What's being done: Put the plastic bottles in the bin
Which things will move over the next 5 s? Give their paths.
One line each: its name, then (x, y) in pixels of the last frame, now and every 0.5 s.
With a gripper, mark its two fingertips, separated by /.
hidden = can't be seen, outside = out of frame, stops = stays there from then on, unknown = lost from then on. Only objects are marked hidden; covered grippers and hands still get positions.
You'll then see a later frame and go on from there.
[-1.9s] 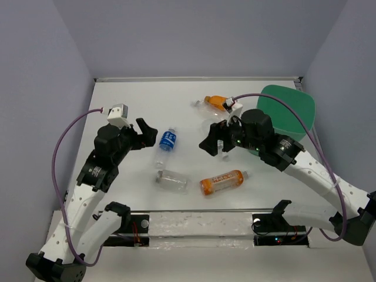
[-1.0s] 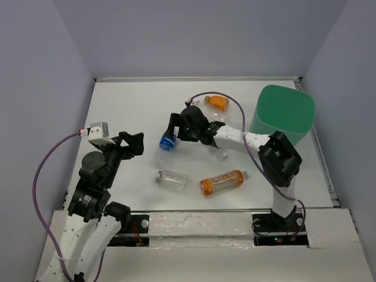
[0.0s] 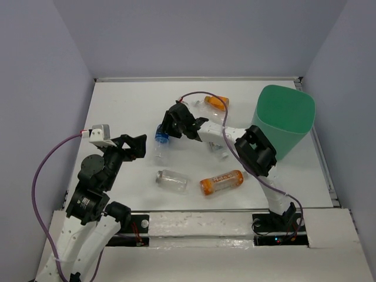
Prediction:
blue-label water bottle: (162, 143) (236, 76) (273, 102) (272, 122) hidden (273, 129) stops
clear jar with silver lid: (172, 180) (172, 180) (172, 180) (172, 180) (172, 180) (172, 171) (170, 168) (168, 167) (168, 170) (182, 141) (272, 92)
robot's left gripper: (126, 136)/(145, 134) (136, 137)/(155, 136) (152, 160)/(167, 156) (154, 179)/(171, 171) (161, 188)/(177, 178) (162, 180)/(177, 167) (156, 172)/(172, 161) (138, 139)/(156, 129) (123, 124)/(142, 115) (131, 125)/(151, 121) (195, 145)/(212, 152)
robot's right gripper: (160, 130)/(168, 132) (239, 61)/(250, 64) (284, 80)/(296, 86) (269, 90)/(293, 95) (217, 117)/(237, 109) (201, 155)/(217, 143) (194, 168)/(206, 153) (174, 168)/(180, 151) (161, 179)/(165, 162) (164, 159)/(171, 144) (273, 68)/(295, 70)

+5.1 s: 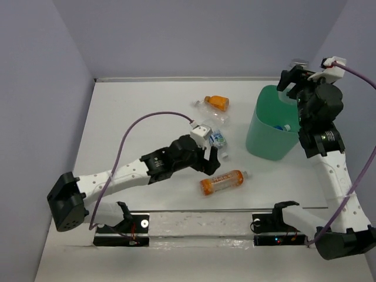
clear jar with silver lid: (293, 82) (269, 123) (268, 122) (268, 122) hidden hidden hidden (266, 125) (266, 125) (266, 125) hidden
large orange-label bottle: (223, 182) (223, 182) (223, 180) (224, 174) (234, 158) (240, 152) (251, 125) (297, 96) (287, 106) (289, 122) hidden
robot's left gripper: (203, 154)/(219, 164) (216, 166)/(230, 180) (215, 175)/(225, 189) (217, 168)/(226, 179) (229, 154)/(240, 164) (237, 151)/(248, 161) (222, 136)/(240, 148) (190, 136)/(210, 135) (196, 141)/(214, 139) (207, 133)/(225, 131) (205, 134)/(220, 132)
robot's right gripper: (282, 71)/(303, 75) (280, 91)/(301, 99) (270, 103)/(290, 105) (257, 128)/(272, 127) (247, 139)/(258, 139) (244, 138)/(250, 137) (254, 113)/(262, 114) (306, 77)/(321, 84) (291, 87)/(310, 94) (276, 88)/(298, 93) (233, 103)/(253, 99)

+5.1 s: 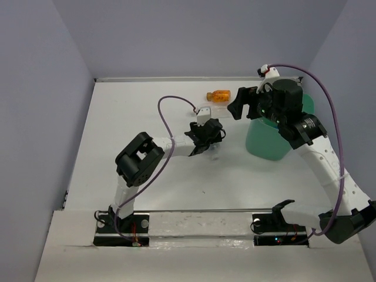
clear bottle with blue-green label: (213, 141) (200, 145) (204, 145) (203, 145) (209, 146) (268, 96) (287, 104) (281, 123) (281, 123) hidden hidden
clear unlabelled bottle: (211, 112) (209, 107) (210, 106) (210, 105) (209, 106) (209, 106) (209, 106) (209, 106) (210, 105) (209, 108) (223, 112)
small orange bottle: (219, 96) (219, 91) (218, 86) stops
robot's left gripper: (202, 136)/(217, 134) (193, 137)/(208, 137) (199, 132)/(213, 136) (199, 132)/(213, 138) (204, 131)/(216, 140) (190, 124)/(208, 129) (186, 107)/(204, 108) (198, 98)/(214, 103) (203, 109)/(214, 113) (200, 112)/(212, 116) (216, 124)/(227, 131)
robot's right gripper: (228, 106)/(248, 101) (211, 117)/(229, 116) (198, 123)/(213, 123) (198, 123)/(213, 123) (198, 122)/(206, 121) (273, 70)/(284, 76) (301, 76)/(318, 85) (287, 79)/(308, 87) (255, 90)/(274, 93) (241, 106)/(257, 106) (222, 117)/(234, 115)

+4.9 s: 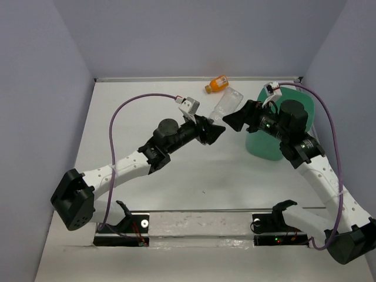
clear unlabelled bottle: (222, 110) (228, 119) (258, 105) (283, 98) (283, 115) (276, 116) hidden hidden hidden (266, 112) (266, 112)
robot's left gripper: (214, 120)/(225, 127) (222, 130)/(232, 139) (206, 119)/(222, 129) (183, 107)/(202, 109) (192, 98)/(210, 100) (208, 77)/(223, 85) (210, 85)/(224, 93) (195, 68)/(214, 71) (151, 109)/(169, 109) (153, 125)/(172, 131) (155, 127)/(173, 134)
robot's right gripper: (223, 118)/(236, 116) (224, 113)/(232, 112) (257, 85)/(269, 85) (297, 73)/(314, 79) (280, 92)/(304, 98) (267, 96)/(288, 99) (246, 106)/(263, 107) (235, 88)/(253, 87) (205, 71)/(206, 71) (194, 84)/(209, 91) (207, 81)/(220, 91)

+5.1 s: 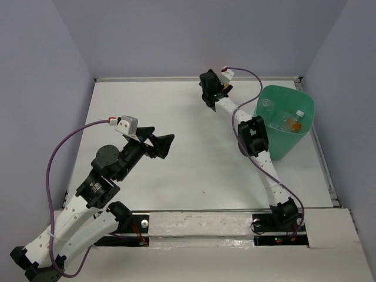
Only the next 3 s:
large orange-label bottle: (293, 126) (301, 129) (301, 129) (301, 129) hidden hidden (300, 129)
clear unlabelled bottle: (266, 112) (274, 110) hidden hidden (274, 110) stops
small orange bottle: (219, 85) (217, 86) (226, 74) (247, 69) (304, 96) (293, 118) (295, 126)
robot's left gripper: (155, 127)/(173, 134) (159, 127)/(177, 134) (153, 124)/(172, 129) (141, 123)/(160, 129) (139, 124)/(158, 130) stops
robot's right gripper: (209, 80)/(222, 90) (217, 78)/(224, 86) (203, 85)/(212, 90) (251, 50)/(266, 55) (297, 90)/(311, 99) (296, 98)/(318, 111) (296, 87)/(319, 93)

